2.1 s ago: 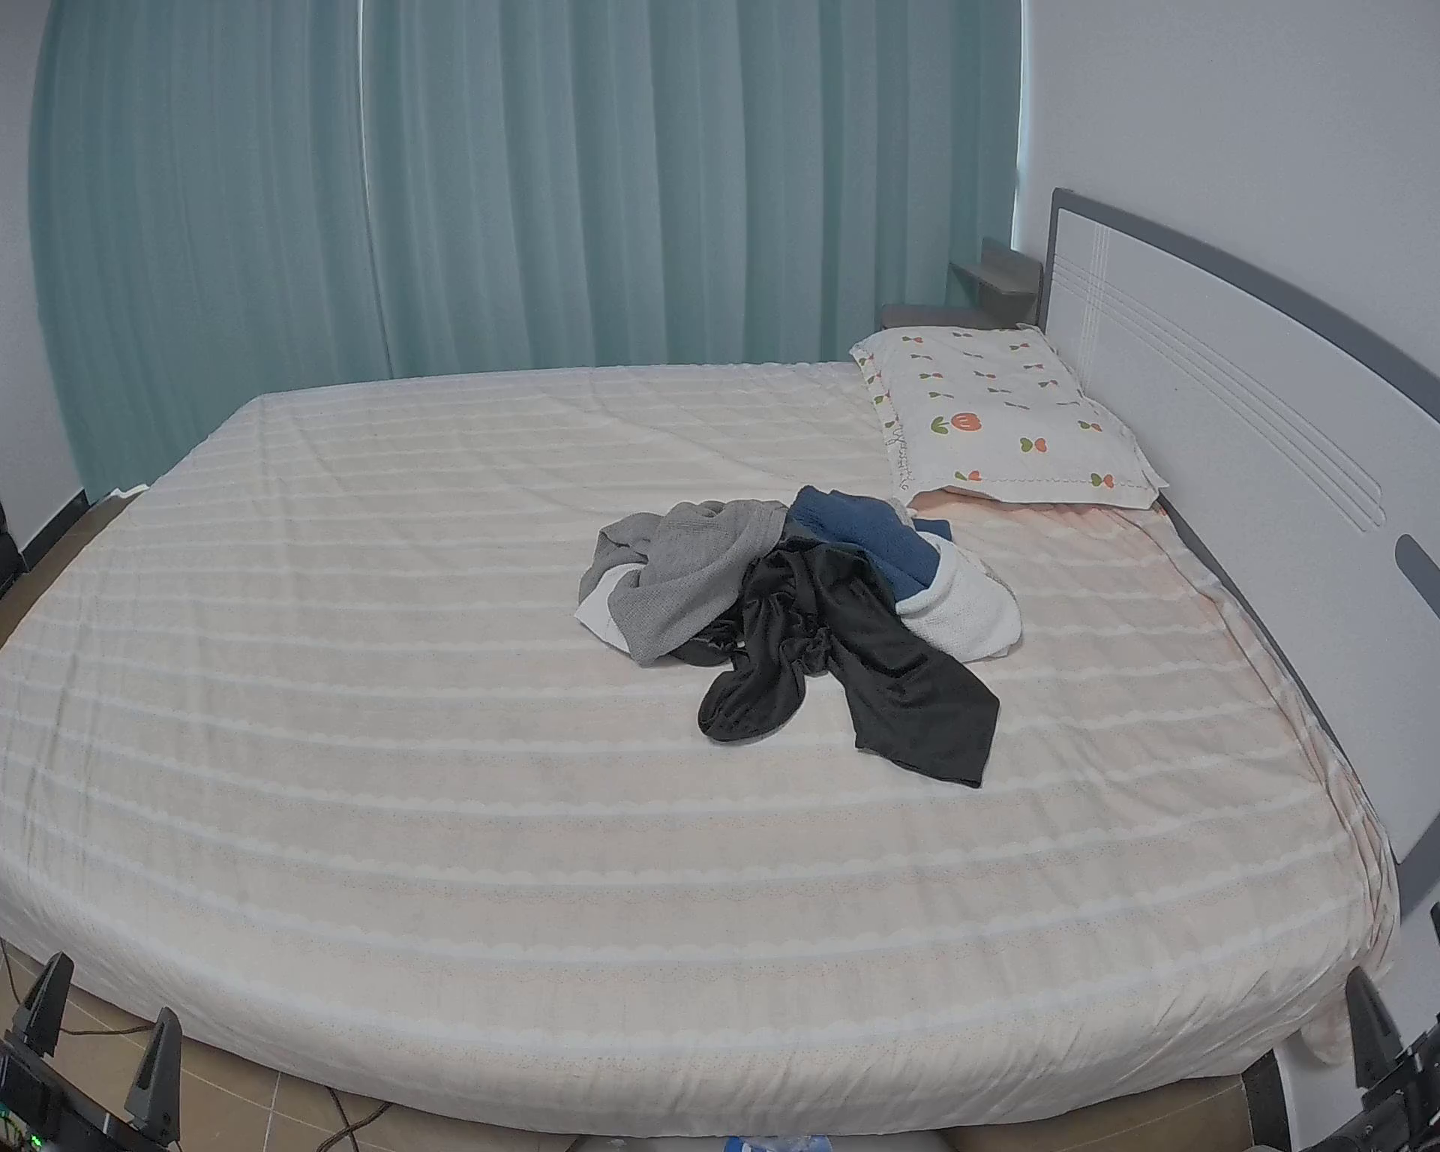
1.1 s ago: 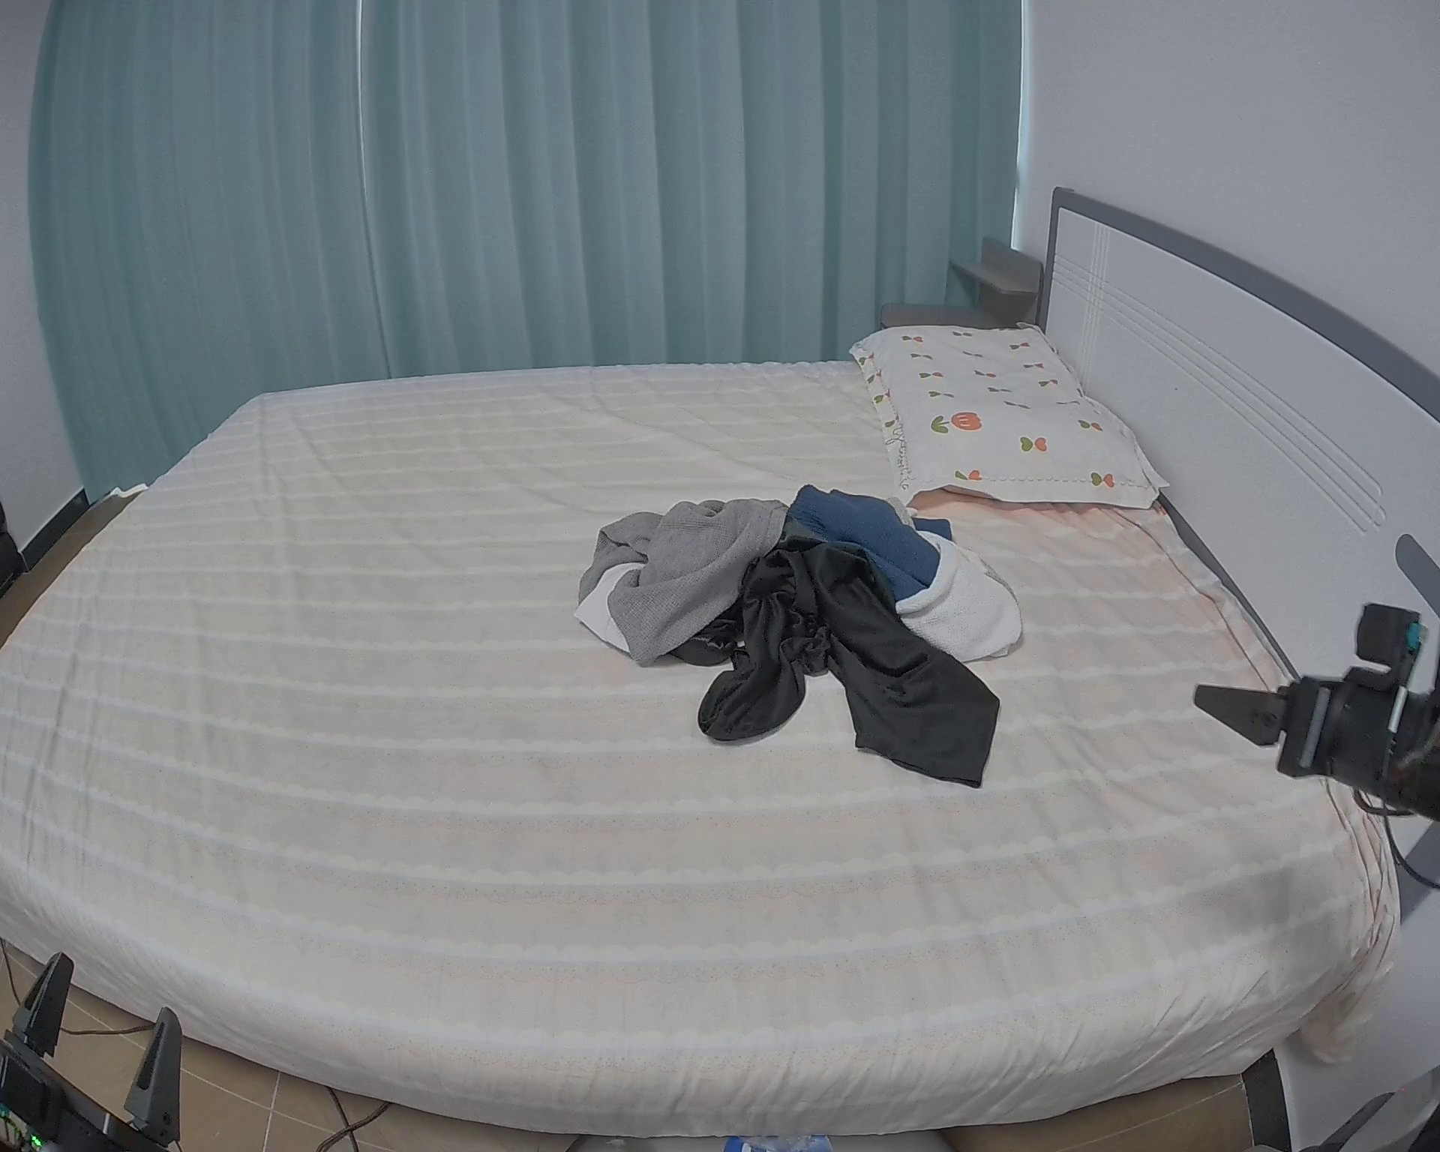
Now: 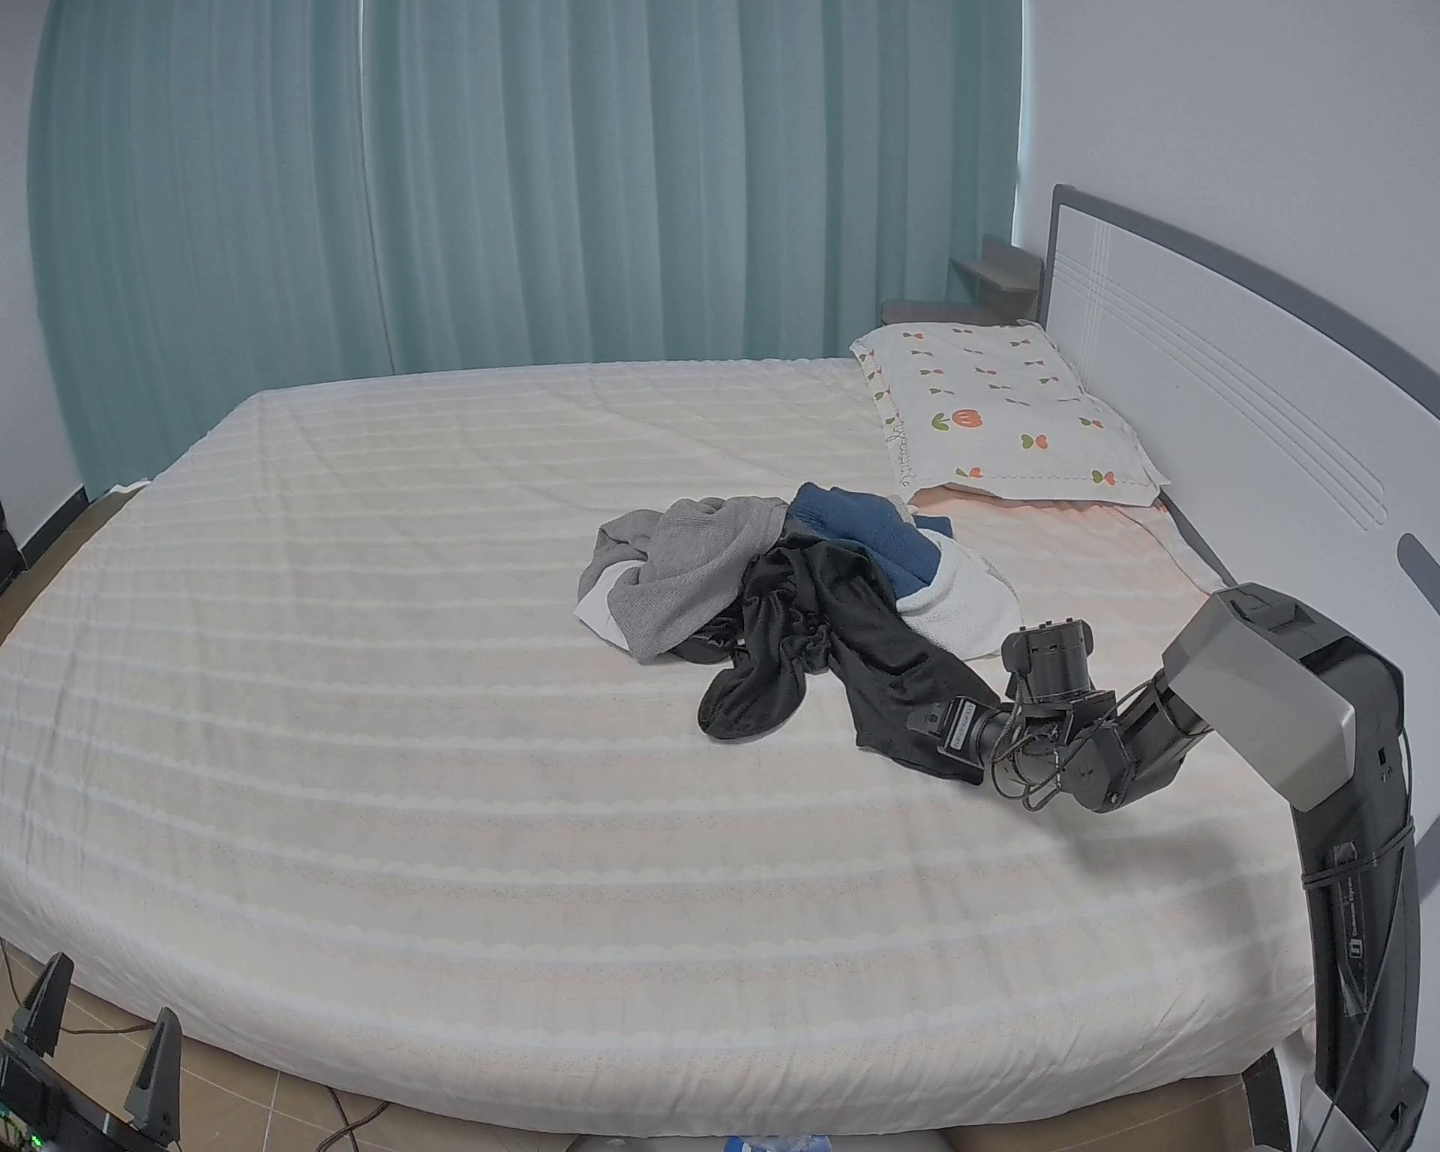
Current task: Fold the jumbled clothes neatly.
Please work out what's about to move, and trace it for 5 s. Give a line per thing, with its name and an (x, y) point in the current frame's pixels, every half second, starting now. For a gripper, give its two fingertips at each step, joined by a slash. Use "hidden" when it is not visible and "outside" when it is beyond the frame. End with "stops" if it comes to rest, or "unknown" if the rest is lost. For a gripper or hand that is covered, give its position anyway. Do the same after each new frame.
black T-shirt: (848, 659) (848, 659) (848, 659) (848, 659) (848, 659) (848, 659) (848, 659) (848, 659) (848, 658) (843, 650) (834, 631)
robot's right gripper: (917, 711)/(991, 743) (939, 723)/(962, 734) (949, 707)/(953, 709) (956, 712)/(962, 715) (918, 695)/(990, 733) (941, 712)/(963, 723) (956, 713)/(960, 715) (926, 703)/(998, 738) (937, 706)/(959, 718) (937, 690)/(941, 693) (929, 590)/(932, 594)

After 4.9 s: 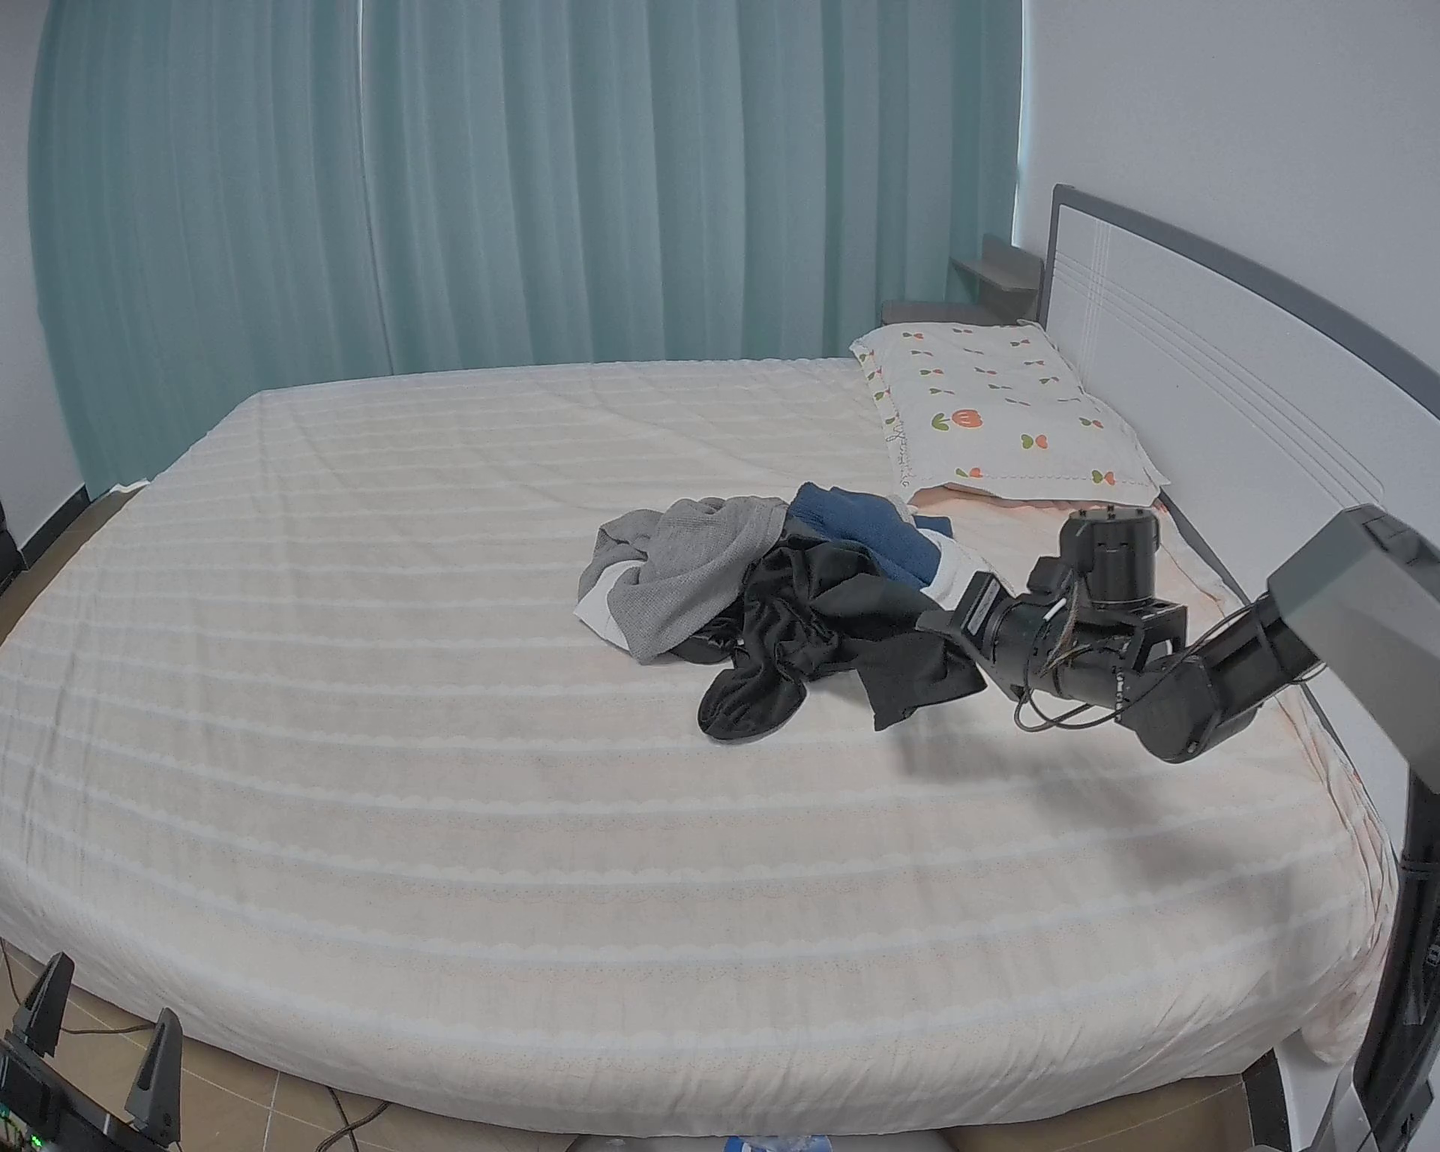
black T-shirt: (830, 630) (849, 633) (868, 636) (876, 636) (877, 633) (883, 618) (891, 596) (891, 598) (873, 635) (835, 661) (805, 671)
robot's left gripper: (70, 959)/(171, 1014) (69, 956)/(174, 1016) (36, 925)/(131, 981) (26, 747)/(115, 787) (264, 676)/(375, 681) (576, 682)/(695, 668) (679, 717)/(788, 702) (661, 745)/(759, 730) (661, 695)/(667, 693) (594, 521)/(601, 517) (593, 590)/(599, 584)
robot's right gripper: (925, 610)/(929, 614) (939, 533)/(941, 537) (957, 497)/(959, 502) (948, 500)/(951, 505) (929, 487)/(931, 492) (928, 380)/(930, 386) (950, 282)/(952, 289) (976, 251)/(977, 258) (948, 343)/(951, 349) (989, 288)/(993, 293) (989, 485)/(994, 489)

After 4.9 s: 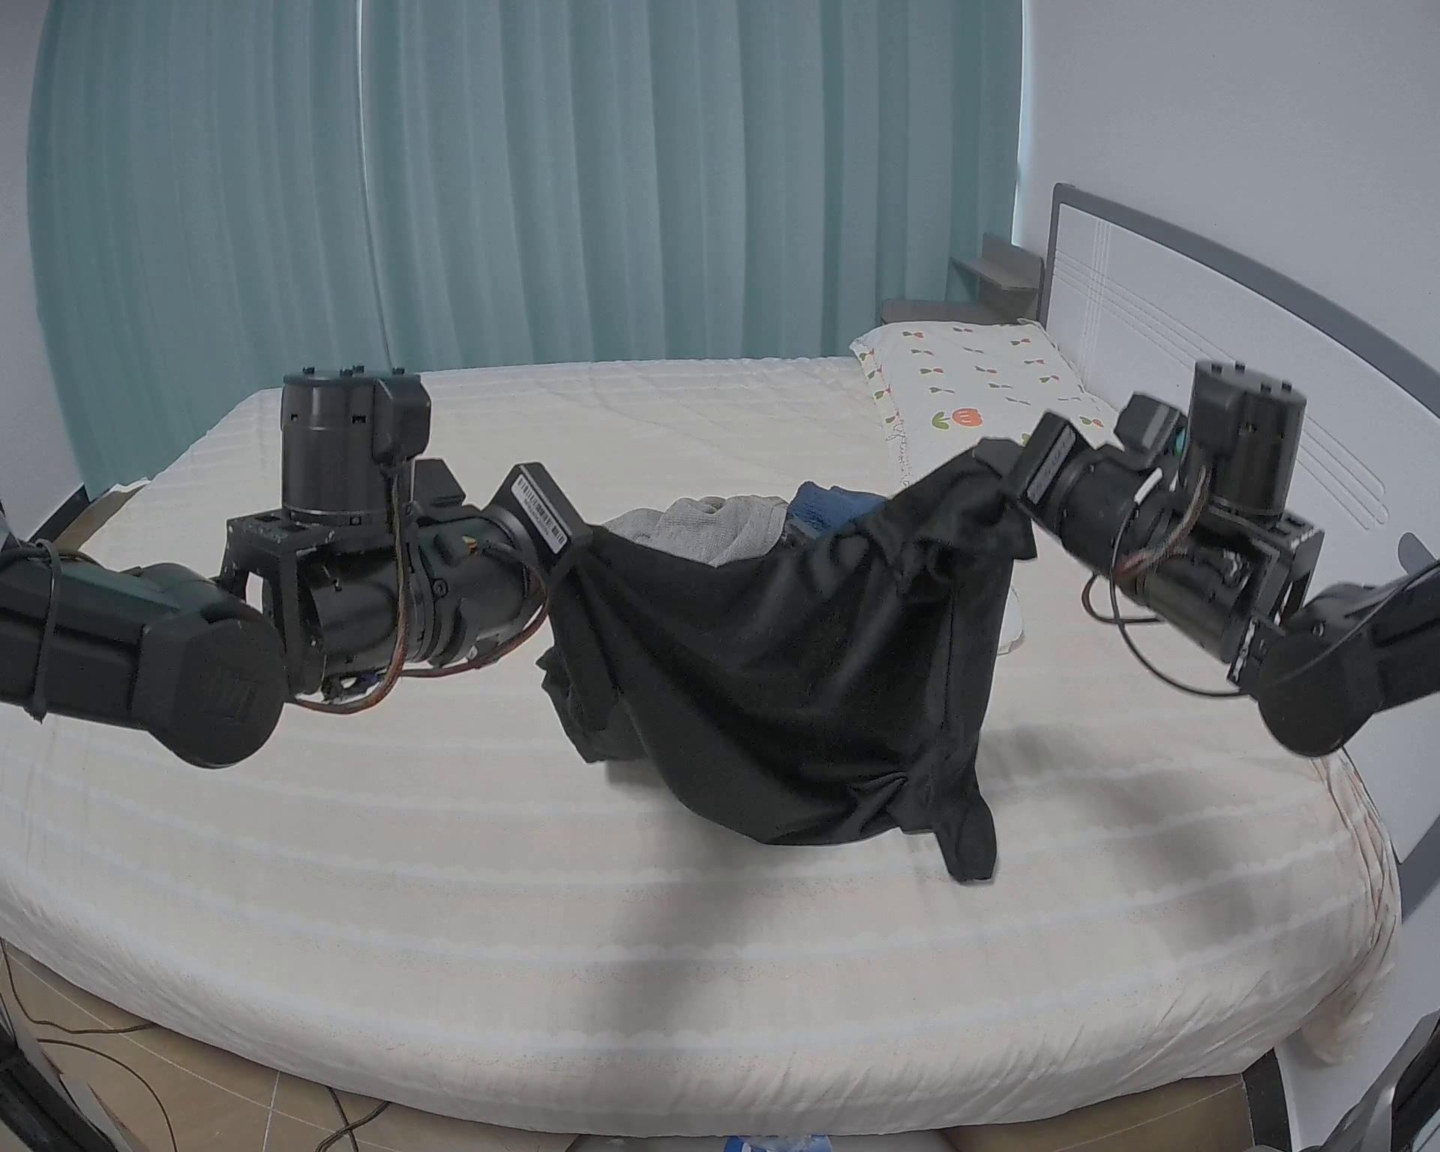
black T-shirt: (808, 664) (796, 698) (785, 733) (774, 738) (789, 717) (802, 704) (797, 704) (793, 704) (780, 710) (778, 721) (789, 701)
robot's left gripper: (600, 553)/(605, 546) (598, 673)/(603, 667) (579, 701)/(584, 696) (555, 675)/(559, 670) (538, 652)/(542, 646) (522, 635)/(526, 629) (512, 627)/(516, 621) (505, 624)/(509, 618) (479, 625)/(483, 619) (477, 661)/(481, 655) (460, 663)/(464, 656)
robot's right gripper: (988, 439)/(993, 443) (985, 572)/(989, 576) (967, 605)/(971, 608) (955, 589)/(959, 593) (954, 549)/(958, 552) (948, 534)/(951, 538) (947, 516)/(950, 520) (930, 517)/(934, 521) (914, 509)/(918, 513) (931, 555)/(935, 559) (1023, 501)/(1026, 506)

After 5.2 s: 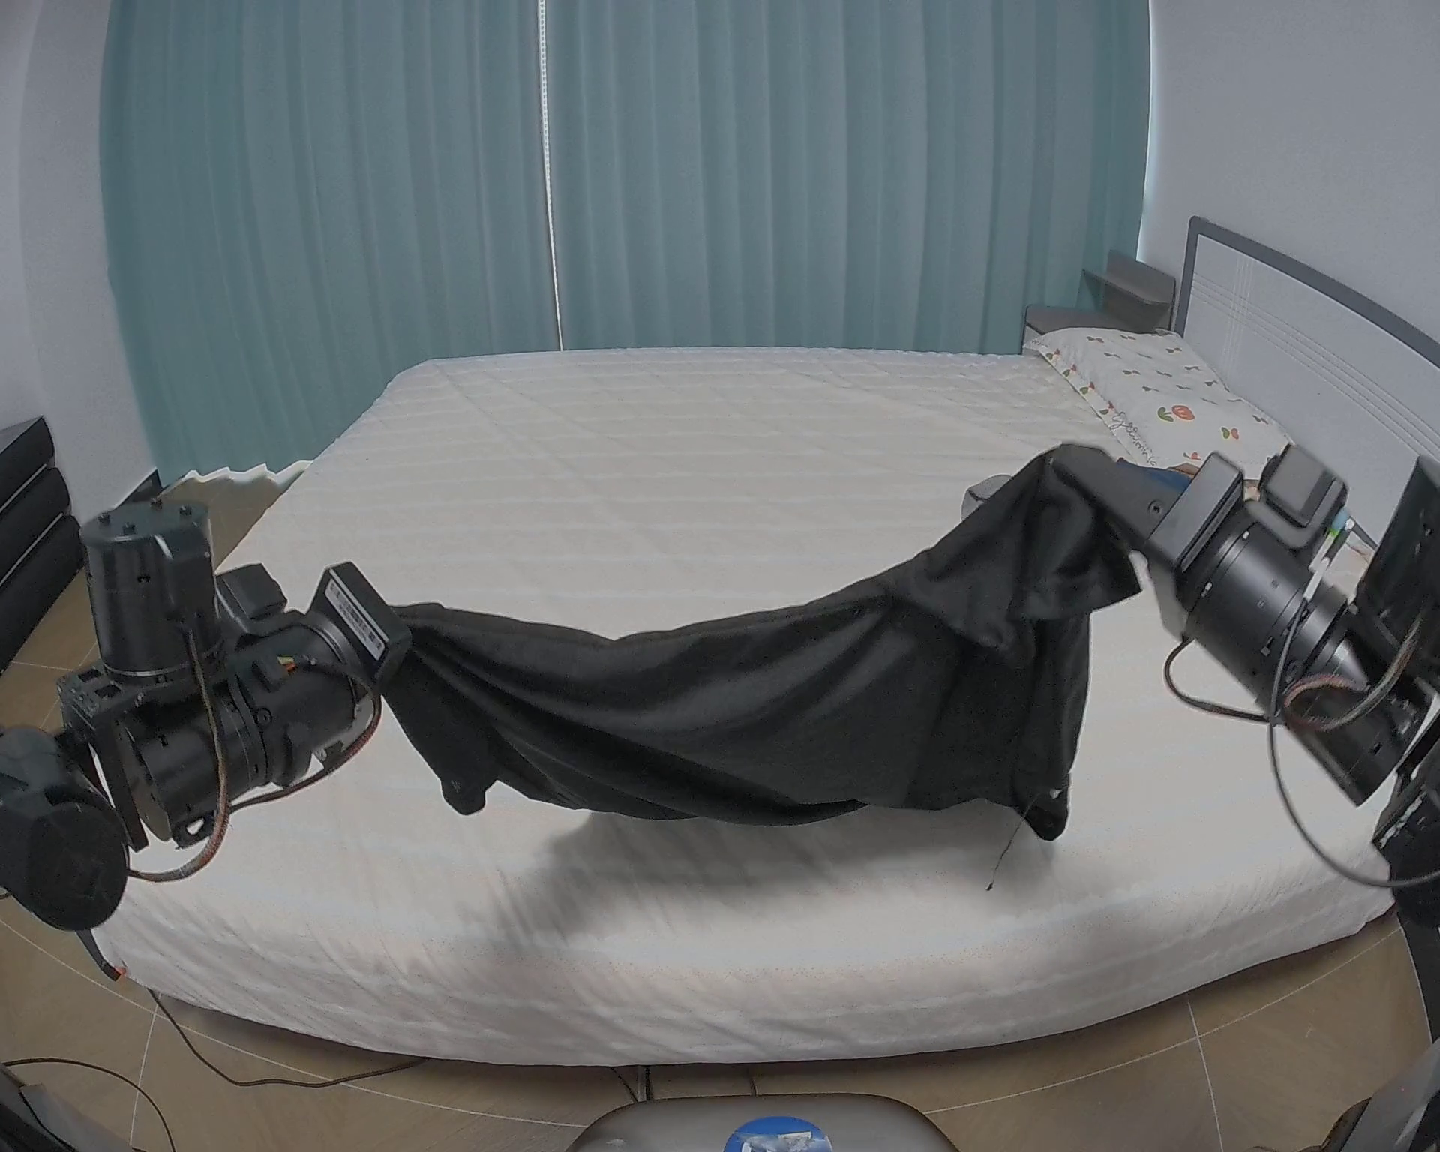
black T-shirt: (794, 684) (771, 569) (743, 636) (743, 741) (737, 780) (732, 783) (736, 799) (736, 801) (738, 805) (738, 805) (736, 786)
robot's left gripper: (434, 618)/(438, 611) (392, 466)/(396, 458) (459, 472)/(463, 466) (520, 569)/(523, 564) (526, 641)/(558, 592) (473, 651)/(521, 579) (483, 712)/(541, 647) (463, 758)/(534, 703) (482, 702)/(532, 616) (464, 662)/(507, 574) (445, 781)/(496, 699)
robot's right gripper: (1083, 424)/(1085, 430) (1148, 174)/(1151, 182) (996, 306)/(1000, 311) (915, 462)/(919, 465) (897, 561)/(913, 574) (943, 543)/(998, 596) (962, 563)/(1018, 615) (967, 627)/(1024, 681) (968, 648)/(1025, 704) (963, 661)/(1022, 717) (984, 729)/(1046, 784)

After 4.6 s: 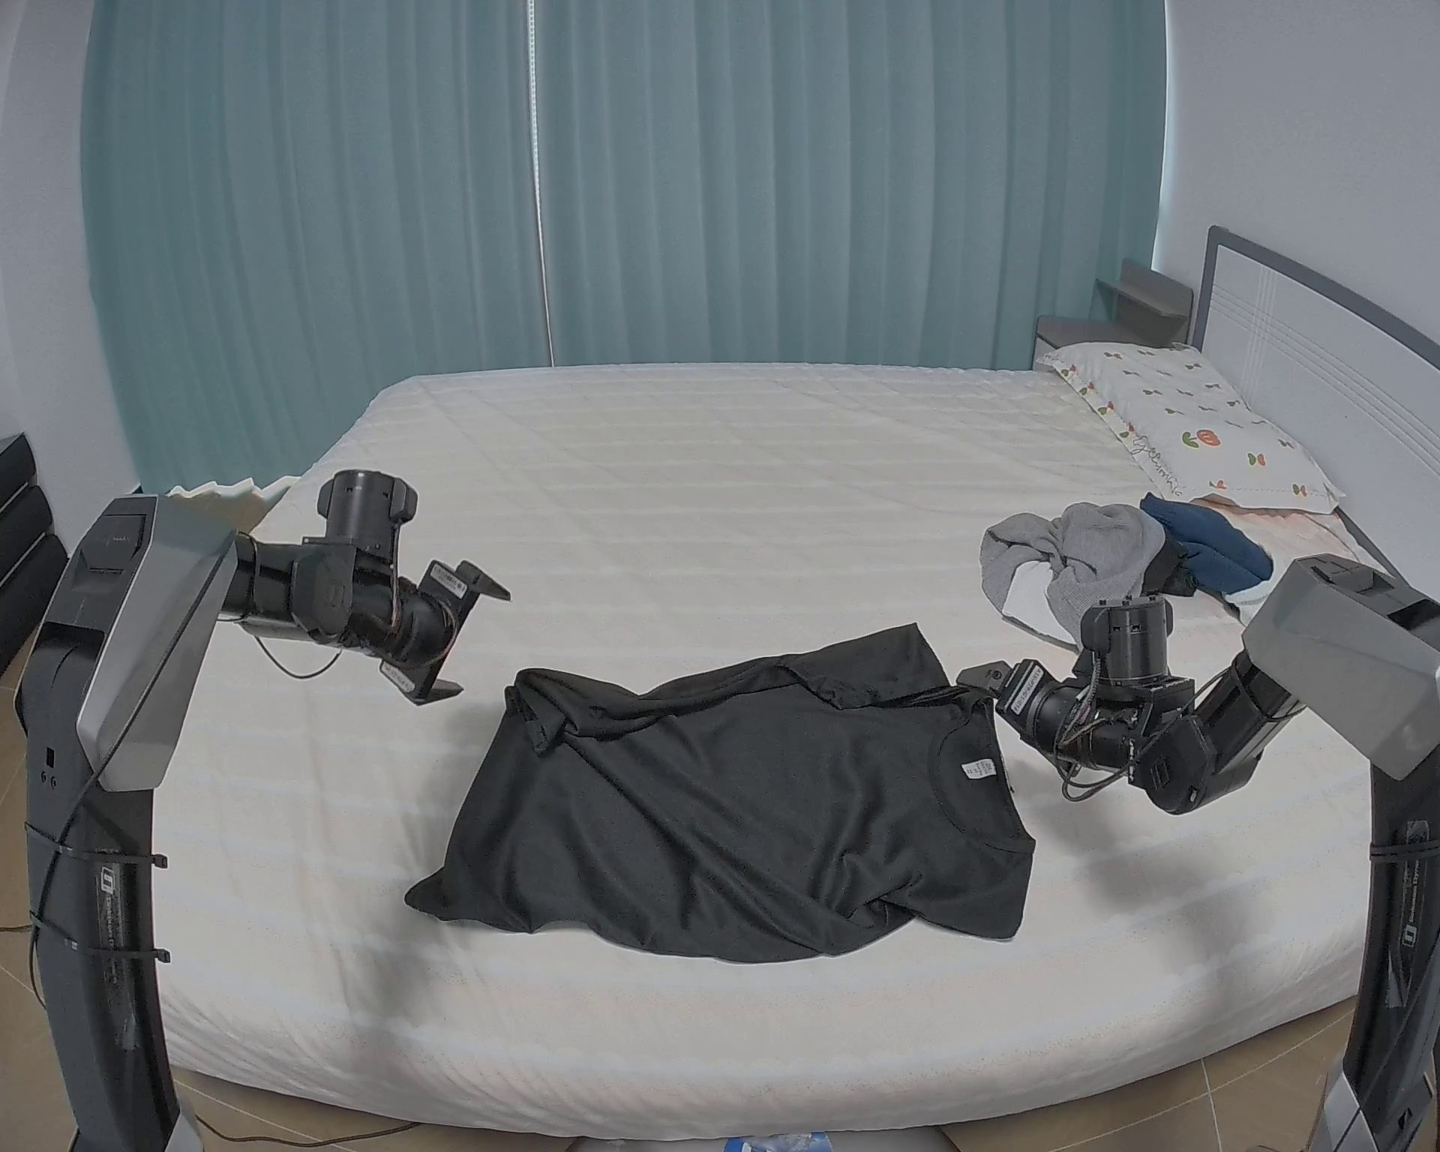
black T-shirt: (738, 805) (736, 781) (734, 756) (731, 740) (731, 740) (729, 740) (733, 733) (726, 713) stops
robot's left gripper: (460, 686)/(506, 601) (437, 804)/(490, 723) (415, 852)/(478, 780) (441, 833)/(502, 767) (468, 789)/(471, 784) (449, 795)/(452, 791) (444, 774)/(447, 770) (430, 762)/(432, 757) stops
robot's right gripper: (965, 669)/(1025, 725) (991, 743)/(1053, 798) (1002, 787)/(1062, 842) (999, 787)/(1058, 842) (965, 762)/(1031, 812) (955, 770)/(981, 788) (961, 685)/(965, 688) (947, 622)/(951, 625) (924, 626)/(978, 672) (959, 642)/(1017, 694) (910, 716)/(976, 758)

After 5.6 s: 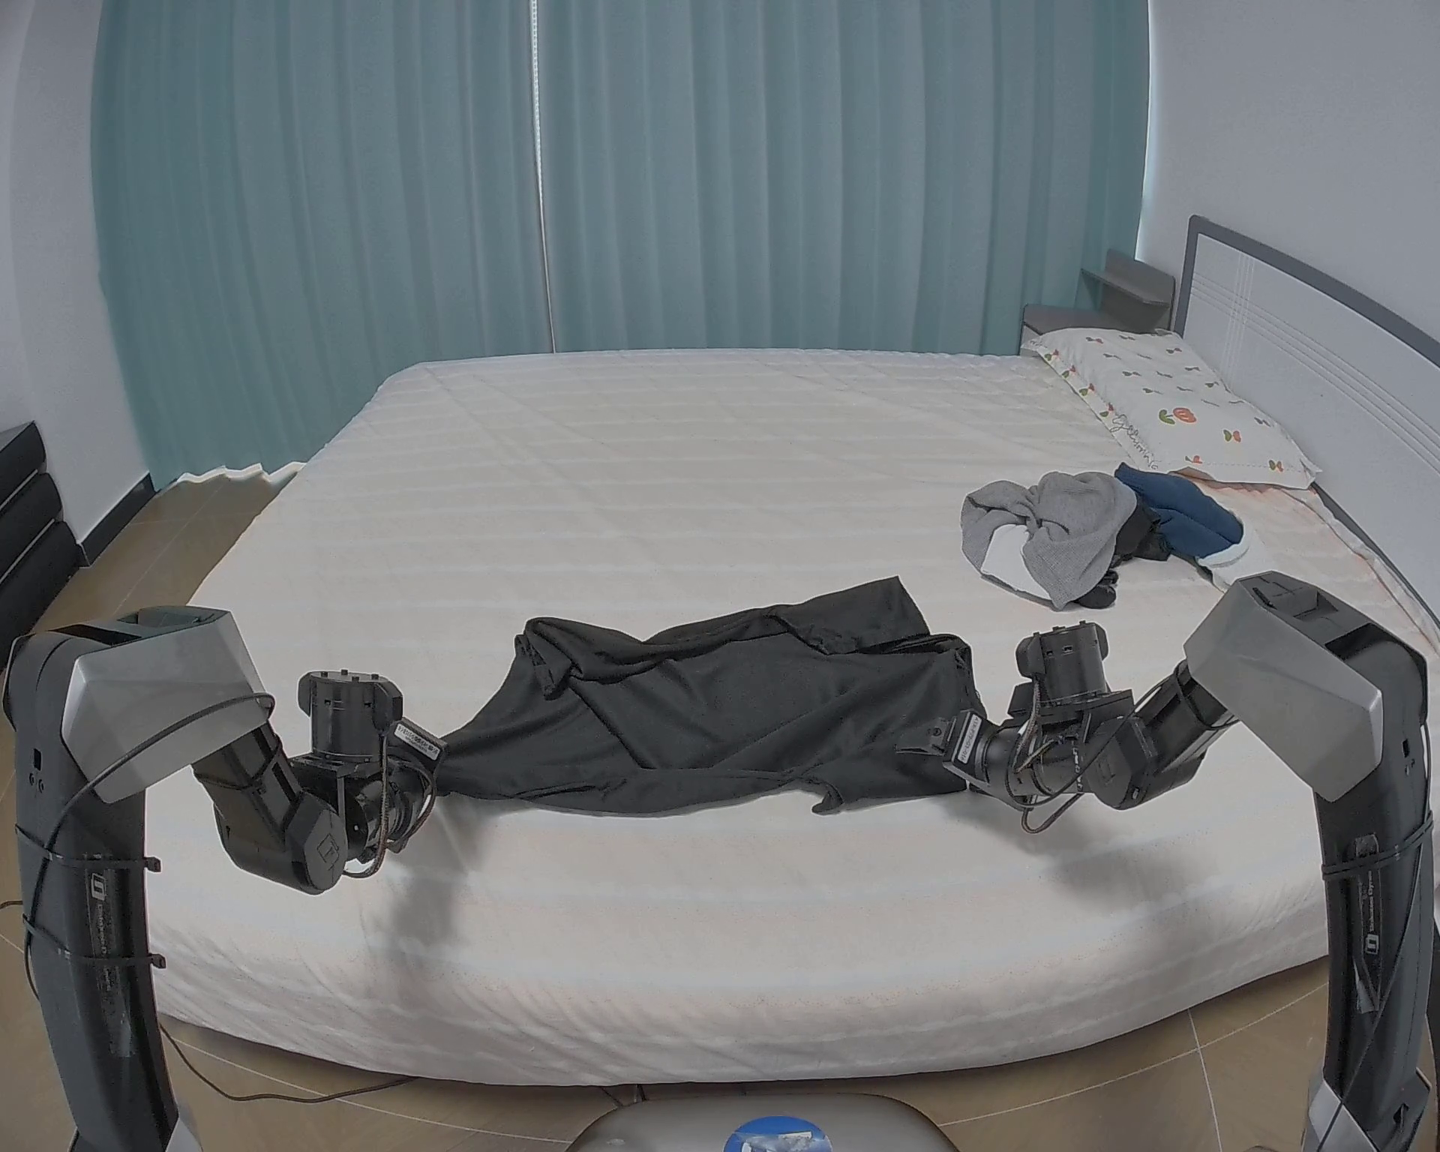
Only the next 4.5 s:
black T-shirt: (724, 709) (724, 709) (724, 711) (734, 735) (750, 767) (759, 799) (760, 817) (760, 833) stops
robot's left gripper: (428, 770)/(430, 765) (428, 770)/(430, 765) (428, 774)/(430, 769) (423, 818)/(425, 814) (416, 870)/(420, 867) (415, 922)/(420, 919) (426, 946)/(431, 944) (391, 950)/(480, 906) (407, 890)/(482, 826) (413, 871)/(477, 798)
robot's right gripper: (906, 734)/(974, 775) (907, 750)/(967, 784) (953, 761)/(957, 764) (1019, 788)/(1023, 791) (1081, 838)/(1085, 841) (1114, 869)/(1119, 871) (1114, 880)/(1118, 882) (1058, 828)/(1134, 869) (1032, 782)/(1082, 854) (1032, 787)/(1077, 864)

